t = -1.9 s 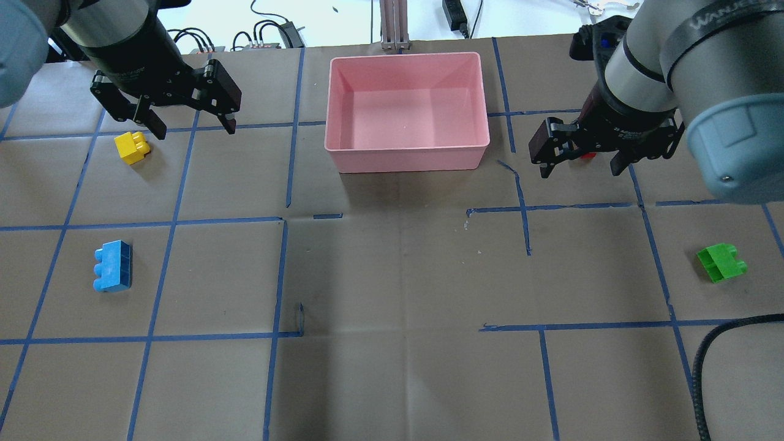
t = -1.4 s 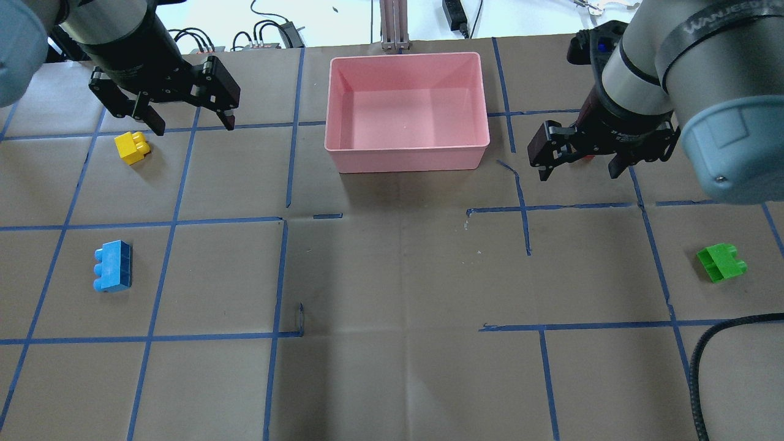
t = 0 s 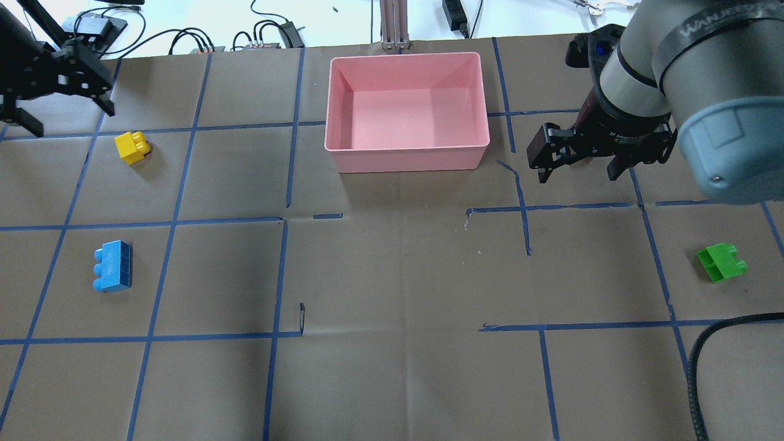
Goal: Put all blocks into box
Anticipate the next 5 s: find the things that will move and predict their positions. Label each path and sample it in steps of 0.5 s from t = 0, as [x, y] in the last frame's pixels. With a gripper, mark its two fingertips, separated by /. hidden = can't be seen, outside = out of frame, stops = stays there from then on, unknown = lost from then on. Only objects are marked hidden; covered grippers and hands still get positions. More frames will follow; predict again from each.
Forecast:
blue block: [113, 266] [113, 266] [113, 266] [113, 266] [113, 266] [113, 266] [113, 266] [113, 266] [111, 267] [107, 268] [96, 259]
robot's left gripper: [21, 140]/[85, 120] outside/[20, 169] [14, 234]/[66, 215] [58, 267]/[105, 249] [71, 269]/[116, 253] [83, 272]/[126, 257] [88, 274]/[130, 260] [87, 271]/[128, 257] [92, 268]/[127, 256] [95, 267]/[123, 258] [89, 260]/[117, 252]
robot's right gripper: [543, 178]/[607, 176] [564, 176]/[629, 174] [629, 165]/[697, 162] [704, 171]/[771, 162] [734, 172]/outside [734, 187]/outside [728, 210]/[777, 200] [709, 244]/[753, 232] [707, 261]/[749, 249] [706, 265]/[748, 254] [708, 264]/[740, 256]

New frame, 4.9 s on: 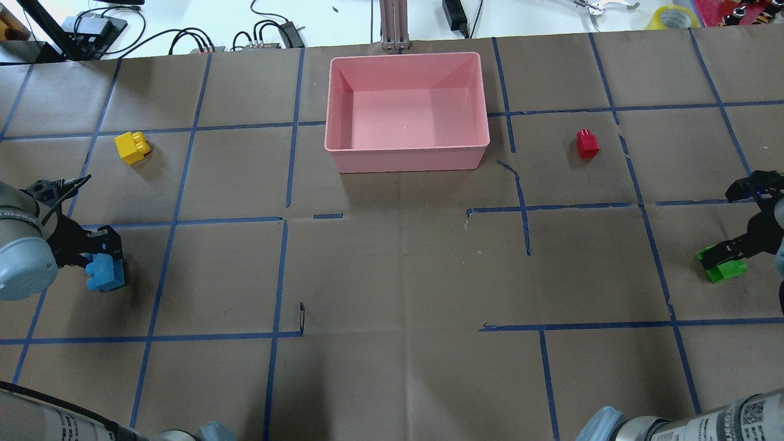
blue block: [105, 267] [61, 228] [71, 162] [161, 102] [279, 71] [339, 78] [363, 108] [368, 118] stops
green block: [722, 262] [726, 260] [741, 216] [686, 139] [546, 80] [467, 79] [441, 121] [438, 137] stops
robot's left gripper: [92, 264]/[120, 255] [55, 232]/[85, 223] [43, 157]/[76, 150] [145, 92]/[176, 92] [263, 62]/[293, 63] [332, 76]/[360, 77] [333, 66]/[374, 64] [280, 46]/[324, 44] [182, 50]/[227, 47] [86, 86]/[130, 76] [50, 98]/[94, 86]
robot's right gripper: [706, 264]/[745, 254] [711, 262]/[739, 255] [740, 226]/[771, 218] [687, 135]/[718, 133] [533, 75]/[558, 79] [447, 74]/[470, 80] [436, 74]/[467, 82] [457, 65]/[495, 71] [554, 68]/[599, 65] [575, 126]/[619, 122] [571, 151]/[612, 147]

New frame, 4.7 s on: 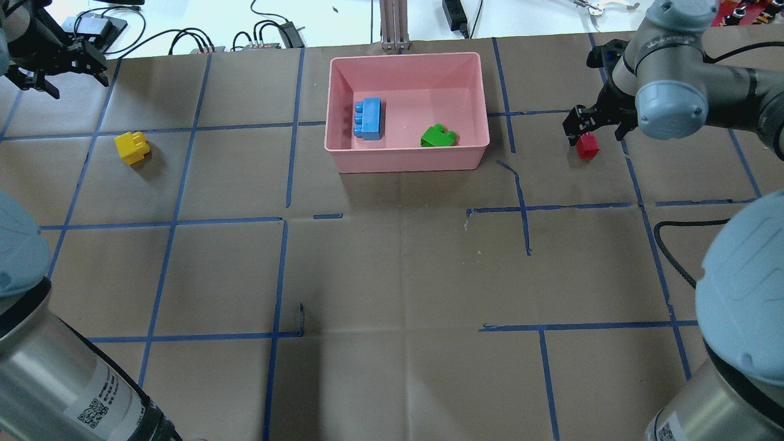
red block: [587, 145] [587, 145] [587, 145] [587, 145] [596, 131] [563, 99] [469, 85] [416, 104] [405, 118] stops
yellow block: [132, 148] [132, 148] [132, 148] [132, 148] [132, 148] [132, 148] [131, 148] [130, 145] [116, 123] [128, 93] [192, 70]
robot's left gripper: [62, 95]/[107, 83] [50, 105]/[93, 88] [71, 133]/[106, 107] [93, 147]/[125, 121] [109, 156]/[139, 131] [116, 162]/[145, 136] [120, 160]/[145, 138] [127, 156]/[146, 140] [110, 136]/[131, 119] [124, 97]/[150, 84] [215, 66]/[243, 61]
robot's right gripper: [574, 140]/[617, 136] [569, 154]/[610, 151] [569, 153]/[607, 149] [577, 156]/[595, 154] [588, 141]/[604, 140] [560, 107]/[577, 109] [452, 89]/[467, 95] [405, 84]/[423, 93] [397, 71]/[434, 90] [423, 63]/[462, 82] [495, 68]/[543, 74]

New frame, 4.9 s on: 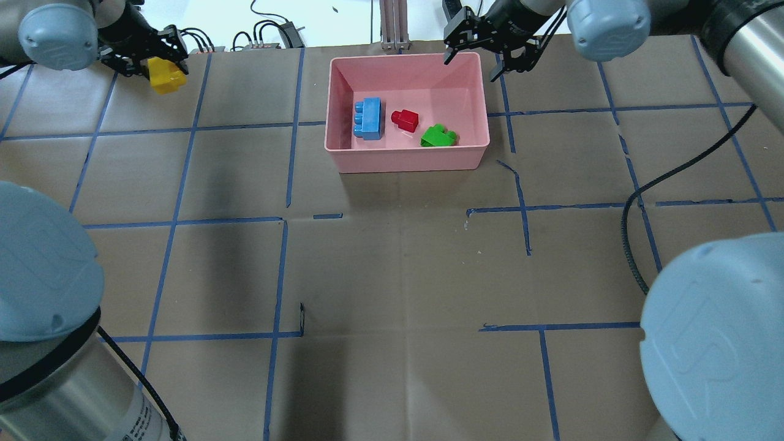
yellow block: [167, 75] [281, 53] [309, 75] [332, 100] [352, 121] stops
robot's left gripper: [195, 71]/[223, 64] [273, 56]/[301, 54] [328, 64]/[356, 61] [337, 49]/[376, 43] [294, 36]/[340, 31] [242, 57]/[295, 54] [197, 94]/[254, 102] [185, 135]/[243, 145] [196, 130]/[252, 139] [186, 117]/[244, 127] [168, 114]/[228, 124]
robot's right gripper: [477, 65]/[523, 75] [537, 91]/[593, 87] [560, 138]/[622, 131] [577, 173]/[642, 164] [550, 177]/[613, 177] [541, 168]/[605, 169] [542, 159]/[607, 159] [537, 166]/[602, 165] stops

